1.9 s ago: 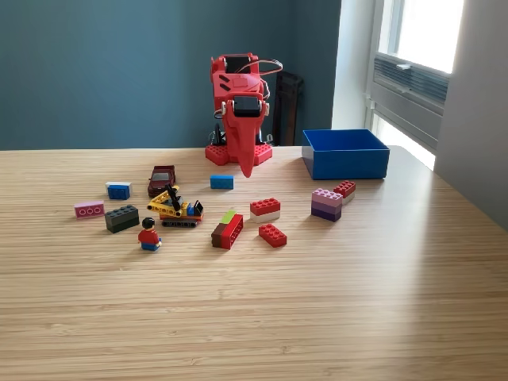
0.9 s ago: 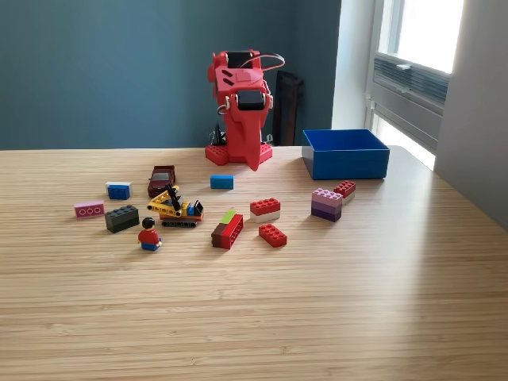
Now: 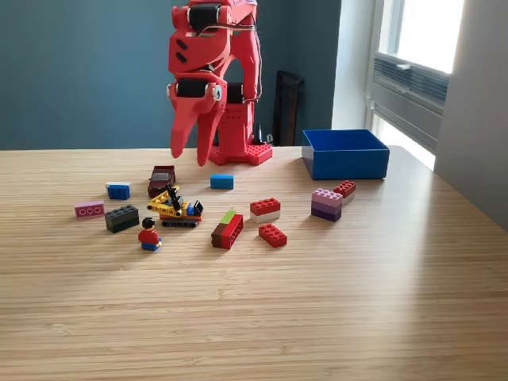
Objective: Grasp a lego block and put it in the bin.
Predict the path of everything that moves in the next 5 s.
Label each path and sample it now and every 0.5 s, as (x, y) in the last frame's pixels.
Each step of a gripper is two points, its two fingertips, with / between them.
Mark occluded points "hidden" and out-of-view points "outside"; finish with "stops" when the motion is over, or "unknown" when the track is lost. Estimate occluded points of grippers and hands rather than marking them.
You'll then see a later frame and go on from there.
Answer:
yellow lego crane: (177, 208) (177, 208) (177, 208) (177, 209) (176, 209) (181, 201) (217, 163) (291, 117) (351, 113) (361, 119) (361, 141)
gripper: (203, 167)/(182, 166) (201, 185)/(175, 203) (198, 202)/(179, 222) (193, 213)/(177, 232) (191, 216)/(182, 227) (197, 214)/(190, 225) (215, 171)/(211, 179) (302, 125)/(309, 129) (345, 127)/(358, 132) (351, 131)/(365, 136) (352, 131)/(369, 137)

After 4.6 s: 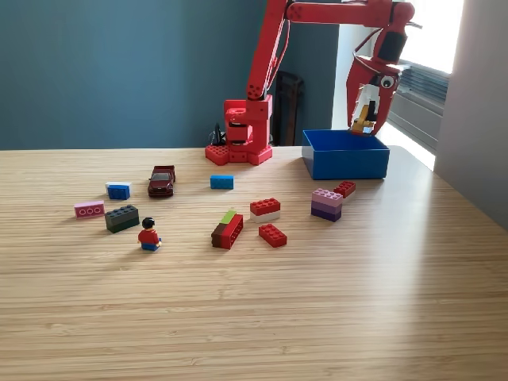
yellow lego crane: (364, 121) (361, 146) (360, 151) stops
gripper: (352, 129)/(366, 135) (352, 131)/(375, 139) (372, 125)/(374, 125) (344, 136)/(344, 136) (293, 152)/(293, 153) (265, 155)/(265, 155) (212, 151)/(212, 151) (172, 153)/(172, 153) (166, 165)/(157, 171) (159, 149)/(140, 154) (177, 151)/(176, 166)

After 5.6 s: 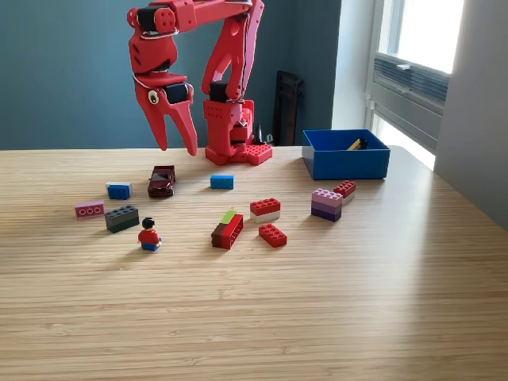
dark red toy truck: (162, 181) (162, 181) (162, 181) (162, 181) (162, 181) (164, 180) (174, 178) (179, 177) (191, 166) (210, 148) (242, 130)
gripper: (166, 152)/(186, 160) (141, 165)/(164, 175) (149, 169)/(161, 177) (164, 147)/(135, 152) (168, 161)/(130, 164) (179, 177)/(144, 180) (187, 186)/(161, 189) (188, 186)/(173, 188) (181, 183)/(166, 185) (175, 144)/(162, 145) (261, 140)/(259, 142)

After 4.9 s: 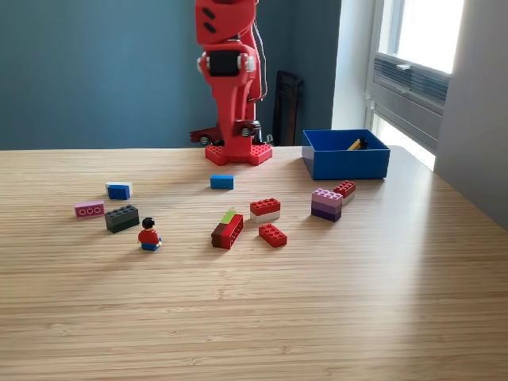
dark red toy truck: (225, 133) (310, 121) (341, 117) (335, 130) (329, 151) stops
gripper: (237, 141)/(231, 142) (334, 127)/(343, 128) (342, 119)/(355, 119) (334, 124)/(349, 125) (343, 120)/(356, 120) (317, 133)/(324, 132) (265, 153)/(268, 153) (264, 157)/(267, 157) (264, 160)/(266, 160) (258, 164)/(260, 164) (230, 175)/(221, 177)

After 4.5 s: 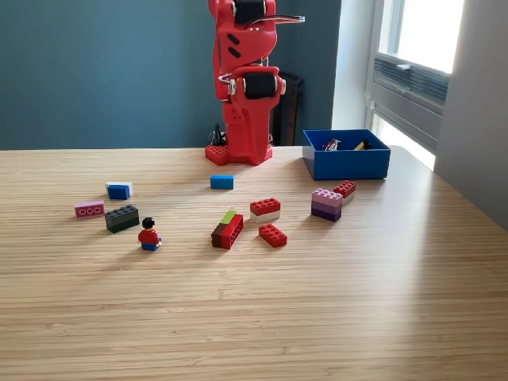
gripper: (258, 164)/(260, 164) (230, 175)/(221, 177) (208, 178)/(198, 181) (178, 176)/(173, 178) (145, 191)/(135, 193) (131, 209)/(109, 214) (133, 215)/(108, 223) (138, 215)/(106, 221) (138, 215)/(111, 222) (135, 214)/(111, 221) (130, 213)/(111, 217)

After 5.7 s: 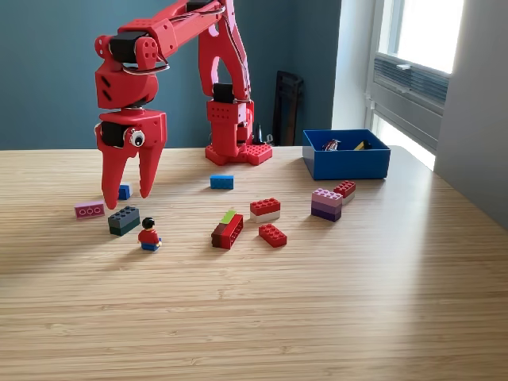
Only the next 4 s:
dark grey-green lego block: (125, 221) (129, 218) (127, 219) (129, 218) (143, 209) (199, 181) (300, 146) (338, 123) (342, 118)
gripper: (143, 201)/(119, 210) (144, 212)/(119, 225) (135, 220)/(113, 231) (136, 219)/(119, 228) (144, 213)/(128, 223) (189, 183)/(179, 192) (293, 149)/(298, 155) (330, 130)/(343, 134) (331, 126)/(347, 129)

